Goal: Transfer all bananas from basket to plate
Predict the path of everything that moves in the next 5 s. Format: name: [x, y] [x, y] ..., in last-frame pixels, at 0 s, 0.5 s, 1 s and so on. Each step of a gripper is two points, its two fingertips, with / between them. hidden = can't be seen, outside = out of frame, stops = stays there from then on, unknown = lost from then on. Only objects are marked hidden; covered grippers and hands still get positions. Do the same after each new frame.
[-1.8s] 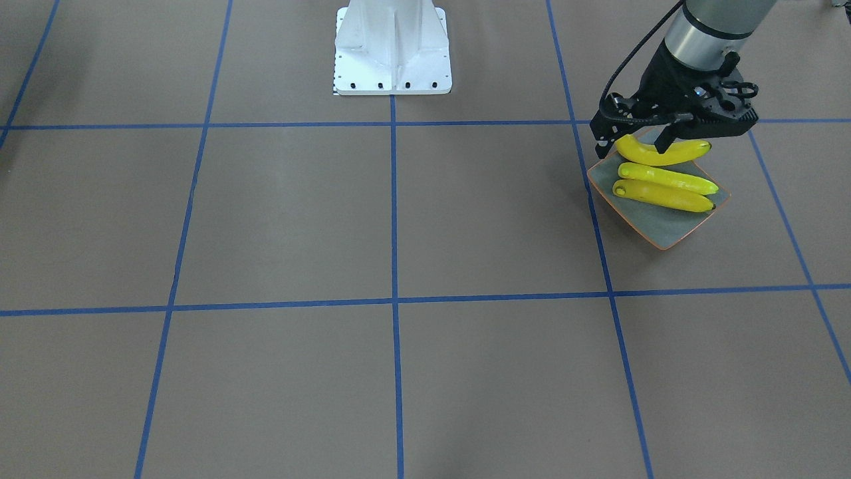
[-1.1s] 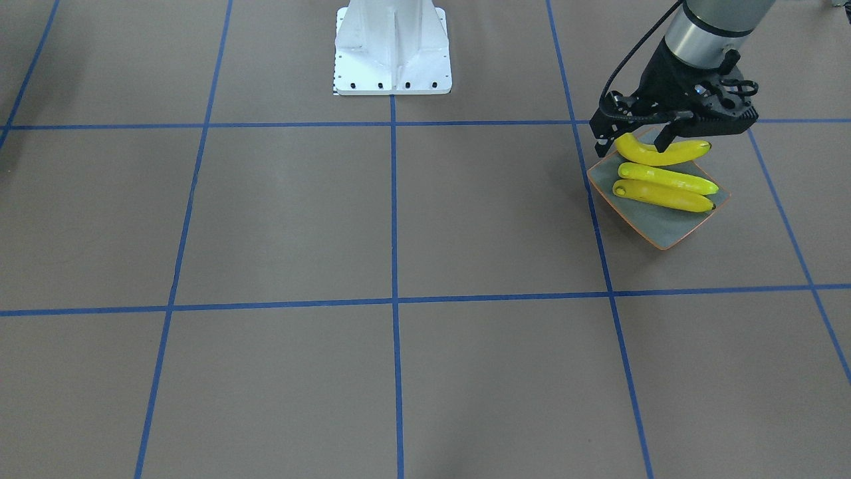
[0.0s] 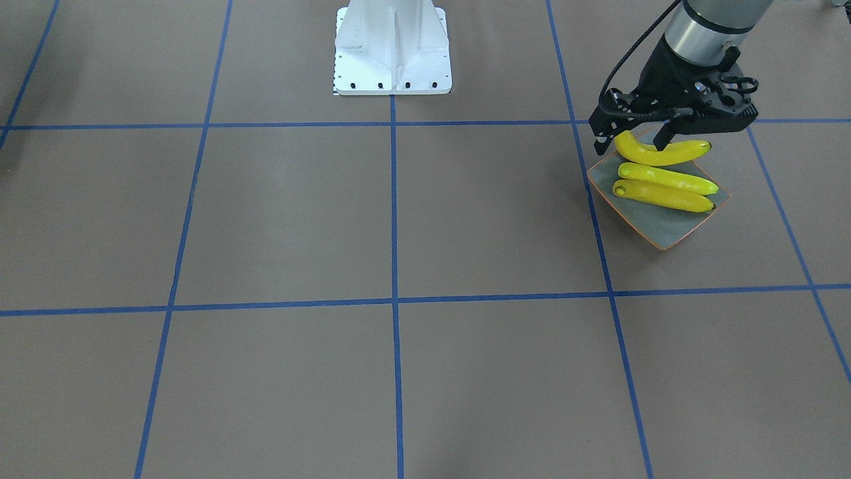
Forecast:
large yellow banana: hidden hidden hidden hidden hidden hidden [227, 238] [269, 212] [320, 182] [369, 152] [382, 150]
robot's left gripper: [655, 148]/[601, 151] [655, 147]/[600, 150] [655, 148]/[600, 152] [656, 159]/[600, 159] [653, 179]/[599, 180] [609, 203]/[562, 207] [549, 200]/[505, 205] [505, 195]/[463, 197] [491, 194]/[451, 193] [461, 173]/[422, 169] [433, 150]/[394, 146]
robot's right gripper: outside outside outside outside outside [129, 217]/[105, 224] [277, 189]/[254, 196] [333, 161]/[311, 172] [361, 133]/[341, 147] [380, 110]/[362, 127] [395, 106]/[376, 123]

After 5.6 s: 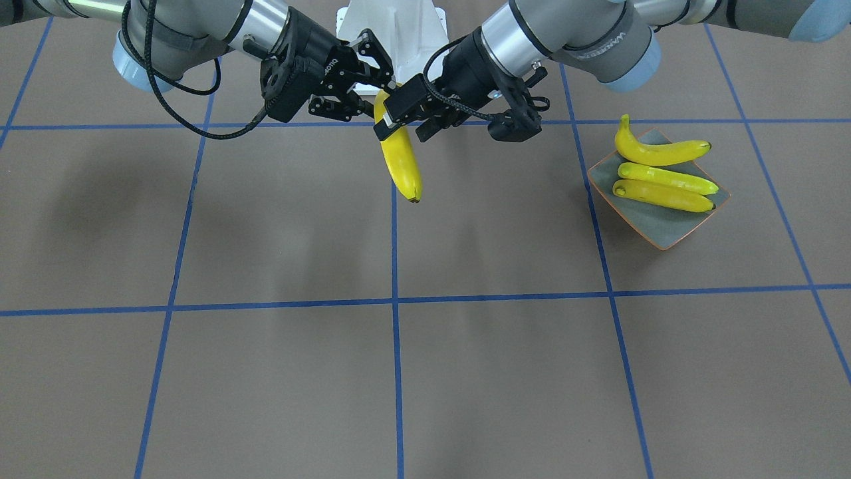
large yellow banana: [399, 148] [402, 142] [406, 137] [406, 132] [431, 132] [501, 141] [567, 149] [633, 156] [653, 163] [656, 170] [659, 177]
robot's left gripper: [419, 137]/[380, 135] [413, 134]/[374, 132] [408, 134]/[371, 131] [395, 136]/[376, 135] [403, 136]/[385, 135] [504, 156]/[491, 161] [602, 166]/[594, 179] [648, 161]/[645, 179] [664, 173]/[664, 192] [667, 178]/[668, 197] [667, 182]/[667, 201]
robot's right gripper: [406, 100]/[388, 118] [409, 94]/[391, 113] [412, 88]/[394, 108] [412, 82]/[390, 109] [390, 70]/[358, 116] [344, 102]/[312, 143] [310, 143]/[277, 174] [304, 159]/[270, 187] [303, 161]/[269, 189] [299, 163]/[265, 190] [282, 171]/[248, 196]

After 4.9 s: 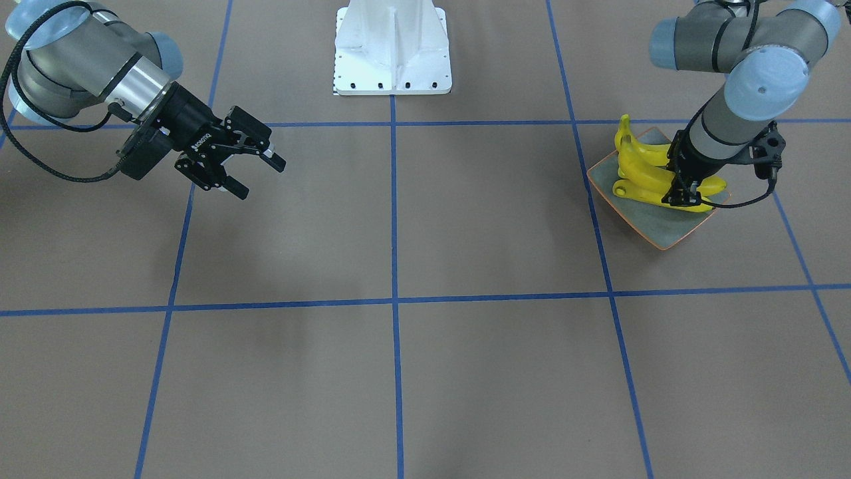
large yellow banana: [658, 176] [665, 181] [672, 187] stops
robot's left gripper: [666, 182]/[667, 201] [671, 169]/[672, 209] [668, 167]/[668, 209] [691, 176]/[683, 217] [760, 190]/[733, 224] [826, 197]/[779, 216] outside/[823, 204] outside/[831, 187] outside/[833, 178] outside/[834, 172] outside/[832, 166]
robot's right gripper: [284, 171]/[250, 196] [279, 172]/[244, 198] [270, 175]/[236, 200] [186, 205]/[151, 222] [42, 234]/[3, 248] outside outside outside outside stops

